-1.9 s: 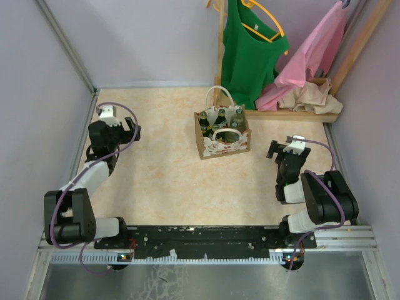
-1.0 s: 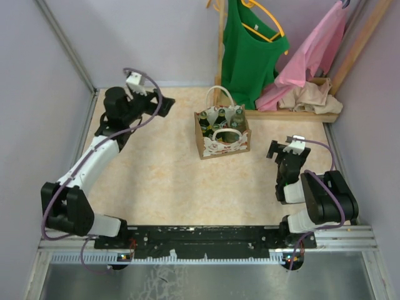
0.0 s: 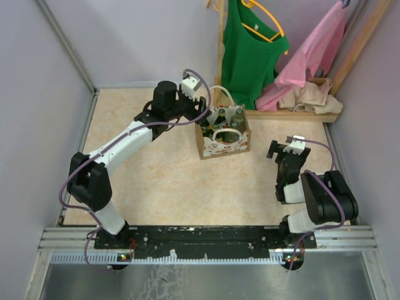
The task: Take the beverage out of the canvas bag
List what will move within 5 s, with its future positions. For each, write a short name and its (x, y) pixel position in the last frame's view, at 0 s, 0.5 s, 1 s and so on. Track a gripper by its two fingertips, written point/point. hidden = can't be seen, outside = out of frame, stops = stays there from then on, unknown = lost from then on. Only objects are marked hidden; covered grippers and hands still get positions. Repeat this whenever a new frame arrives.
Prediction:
green glass bottle: (205, 127) (205, 127) (205, 127) (205, 127) (206, 121) (190, 94) (161, 104) (160, 122) (167, 124) (170, 123) (172, 126)
left gripper: (202, 100)/(208, 118) (201, 105)/(208, 118) (201, 113)/(207, 120) (202, 115)/(207, 119) (201, 110)/(208, 114) (185, 82)/(193, 86) (155, 92)/(163, 93) (154, 109)/(162, 110) (160, 112)/(168, 114) (163, 111)/(171, 113) (166, 114)/(174, 116)

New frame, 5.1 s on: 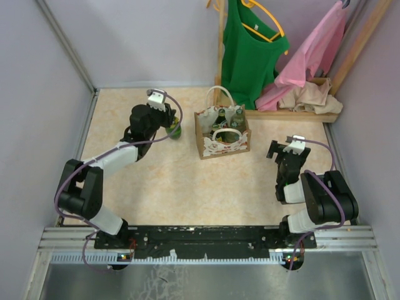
green glass bottle: (173, 126) (173, 135) (173, 135) (173, 135) (173, 135) hidden (173, 135) stops
green glass bottle: (217, 137) (217, 137) (217, 137) (217, 137) (217, 137) (217, 137) (217, 137) (217, 137) (210, 128) (187, 109) (160, 116)
left gripper: (167, 114)/(174, 116) (166, 122)/(175, 125) (151, 105)/(182, 114) (191, 95)/(213, 108) (205, 116)/(219, 128) (204, 122)/(217, 133) (209, 125)/(217, 132) (211, 127)/(217, 131) (204, 118)/(210, 122) (181, 102)/(188, 106) (151, 114)/(160, 116)

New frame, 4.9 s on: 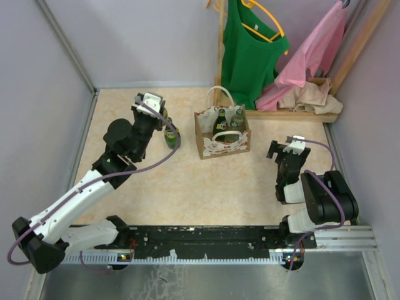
green glass bottle: (160, 116) hidden (136, 146) (141, 144) (144, 139) stops
left gripper: (154, 111)/(163, 113) (138, 128)/(147, 130) (129, 132)/(138, 132) (133, 131)/(141, 132) (127, 126)/(144, 127) (123, 113)/(159, 118) (172, 91)/(198, 105) (210, 103)/(224, 119) (226, 113)/(236, 125) (229, 118)/(238, 126) (231, 122)/(237, 126)

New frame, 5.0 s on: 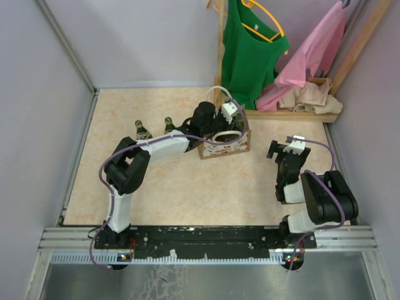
printed canvas bag: (223, 133) (223, 133) (223, 128) (210, 159) (202, 175) stops
clear glass bottle: (233, 133) (233, 131) (232, 117) (221, 111) (214, 108) (181, 112) (153, 149) (141, 159) (145, 162) stops
left gripper: (231, 122)/(237, 126) (232, 120)/(238, 124) (231, 102)/(238, 106) (216, 99)/(224, 103) (208, 97)/(216, 102) (174, 103)/(183, 108) (148, 140)/(157, 142) (135, 149)/(143, 150) (136, 151)/(148, 152) (117, 141)/(153, 145) (130, 125)/(165, 135)

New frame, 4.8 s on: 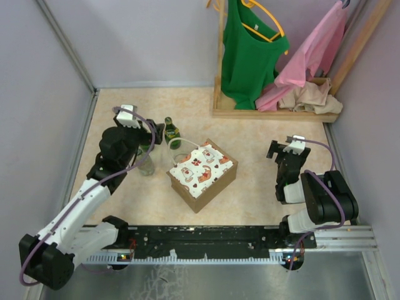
printed canvas bag: (202, 175) (202, 175) (202, 175) (202, 175) (202, 175) (205, 175) (212, 176) (219, 170) (221, 166) stops
left gripper: (126, 123)/(162, 132) (136, 128)/(168, 139) (145, 132)/(174, 146) (162, 138)/(181, 152) (170, 148)/(179, 154) (186, 148)/(192, 150) (209, 139)/(215, 142) (221, 132)/(226, 135) (215, 129)/(223, 133) (202, 130)/(220, 138) (194, 140)/(215, 149)
right gripper: (270, 150)/(294, 141) (268, 141)/(296, 136) (267, 132)/(299, 130) (236, 128)/(267, 119) (210, 141)/(236, 125) (213, 154)/(239, 136) (223, 157)/(250, 140) (231, 155)/(263, 138) (229, 152)/(262, 135) (231, 135)/(265, 123) (241, 132)/(276, 124)

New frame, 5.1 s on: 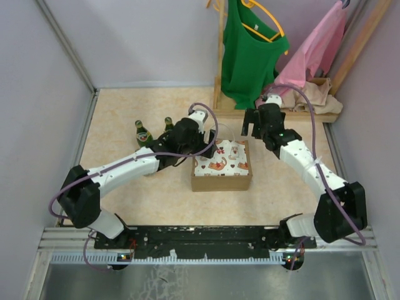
printed canvas bag: (221, 166) (221, 168) (221, 169) (220, 169) (219, 167) (221, 163) (229, 150) (231, 143) (223, 160) (225, 171) (228, 168)
left gripper: (193, 144)/(213, 152) (194, 154)/(210, 160) (197, 157)/(212, 162) (199, 156)/(214, 161) (200, 150)/(217, 155) (196, 140)/(216, 147) (192, 148)/(210, 156) (191, 154)/(209, 163) (188, 158)/(202, 166) stops
right gripper: (244, 133)/(278, 126) (235, 145)/(256, 139) (229, 150)/(245, 146) (228, 150)/(235, 149) (226, 141)/(231, 140) (227, 134)/(232, 133) (229, 120)/(234, 120) (228, 118)/(233, 118) (222, 145)/(227, 145) (219, 164)/(238, 156) (231, 152)/(258, 144)

